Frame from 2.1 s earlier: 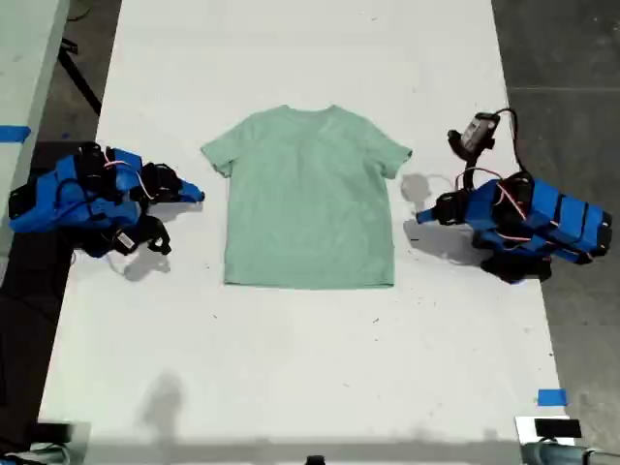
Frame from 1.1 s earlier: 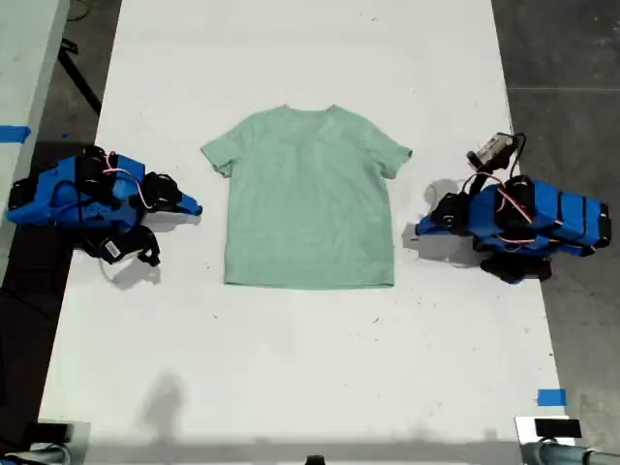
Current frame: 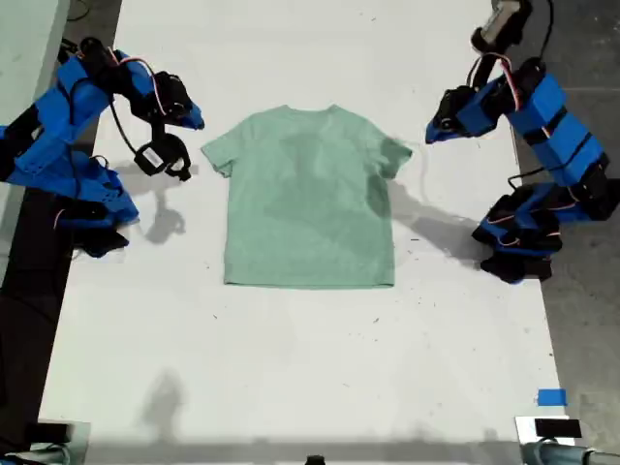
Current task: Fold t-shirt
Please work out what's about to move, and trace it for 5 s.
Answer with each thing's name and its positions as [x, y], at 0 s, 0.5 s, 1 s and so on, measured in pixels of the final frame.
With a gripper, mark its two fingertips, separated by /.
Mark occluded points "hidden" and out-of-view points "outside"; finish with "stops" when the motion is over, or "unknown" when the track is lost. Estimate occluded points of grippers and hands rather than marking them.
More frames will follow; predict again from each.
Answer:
green t-shirt: [308, 196] [308, 196] [308, 196] [314, 195] [327, 195] [325, 195] [319, 197] [318, 197] [318, 197] [318, 197] [313, 194]
robot's left gripper: [199, 126]/[199, 126] [197, 119]/[215, 116] [200, 122]/[221, 120] [205, 126]/[226, 124] [205, 128]/[226, 126] [205, 128]/[226, 126] [207, 129]/[227, 127] [210, 130]/[231, 129] [229, 136]/[249, 135] [235, 143]/[255, 142] [236, 137]/[237, 136]
robot's right gripper: [431, 138]/[431, 138] [430, 126]/[405, 118] [433, 140]/[405, 133] [418, 157]/[393, 153] [421, 157]/[420, 157] [401, 132]/[400, 132] [351, 145]/[350, 145] [351, 131]/[329, 128] [405, 141]/[387, 137] [426, 162]/[413, 158] [431, 167]/[420, 163]

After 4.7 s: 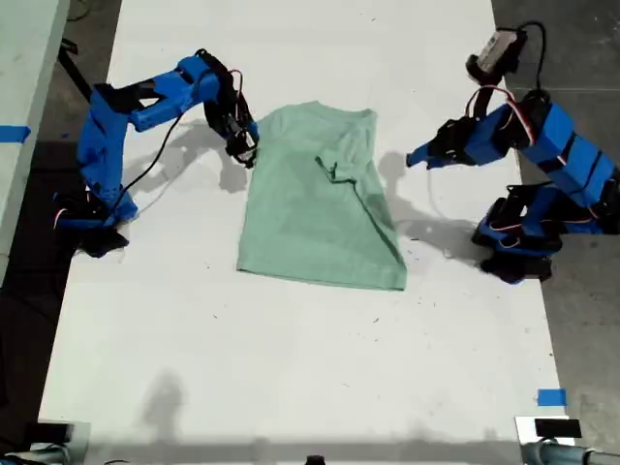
green t-shirt: [318, 197] [312, 192] [309, 189] [310, 190] [310, 191] [310, 191] [310, 191] [312, 190] [309, 190] [303, 192] [302, 192]
robot's left gripper: [235, 142]/[252, 141] [237, 126]/[238, 126] [287, 121]/[288, 121] [310, 135]/[325, 134] [278, 111]/[295, 113] [247, 197]/[264, 204] [241, 208]/[259, 214] [238, 207]/[256, 214] [239, 207]/[256, 214] [238, 206]/[255, 212] [225, 217]/[243, 222]
robot's right gripper: [427, 164]/[414, 160] [432, 168]/[421, 164] [433, 172]/[422, 167] [433, 179]/[422, 174] [430, 192]/[419, 189] [408, 204]/[386, 206] [393, 227]/[372, 233] [393, 228]/[392, 228] [359, 221]/[358, 221] [332, 227]/[309, 229] [352, 210]/[327, 212]

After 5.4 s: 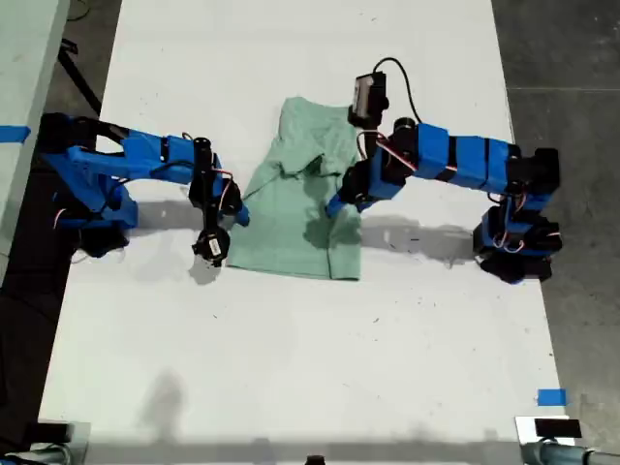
green t-shirt: [301, 192] [294, 193] [298, 195] [307, 197] [308, 198] [308, 198] [308, 198] [308, 198] [308, 197] [304, 206] [301, 211]
robot's left gripper: [224, 220]/[242, 224] [230, 216]/[230, 216] [263, 214]/[263, 214] [293, 232]/[301, 235] [288, 192]/[304, 198] [233, 215]/[236, 216] [228, 238]/[247, 246] [251, 261]/[272, 270] [262, 268]/[273, 273] [262, 271]/[263, 272] [251, 289]/[252, 290]
robot's right gripper: [357, 208]/[335, 210] [362, 209]/[343, 211] [366, 209]/[348, 210] [374, 210]/[357, 211] [376, 210]/[361, 210] [404, 227]/[397, 227] [398, 249]/[368, 250] [375, 264]/[346, 266] [351, 271]/[335, 273] [353, 270]/[352, 270] [343, 287]/[342, 288]

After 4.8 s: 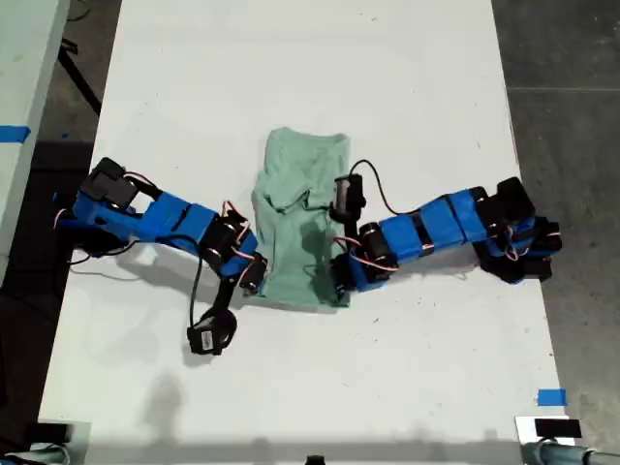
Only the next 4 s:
green t-shirt: [300, 219] [302, 200] [304, 184] [305, 174] [305, 172] stops
robot's left gripper: [252, 288]/[253, 289] [269, 249]/[270, 250] [275, 169]/[276, 169] [278, 143]/[289, 144] [271, 106]/[295, 103] [235, 148]/[242, 147] [207, 202]/[207, 202] [196, 211]/[197, 210] [196, 211]/[197, 210]
robot's right gripper: [347, 290]/[346, 290] [336, 243]/[335, 243] [340, 182]/[339, 182] [338, 149]/[335, 149] [370, 117]/[346, 109] [431, 160]/[421, 157] [422, 229]/[422, 228] [422, 222]/[422, 222] [422, 220]/[422, 220]

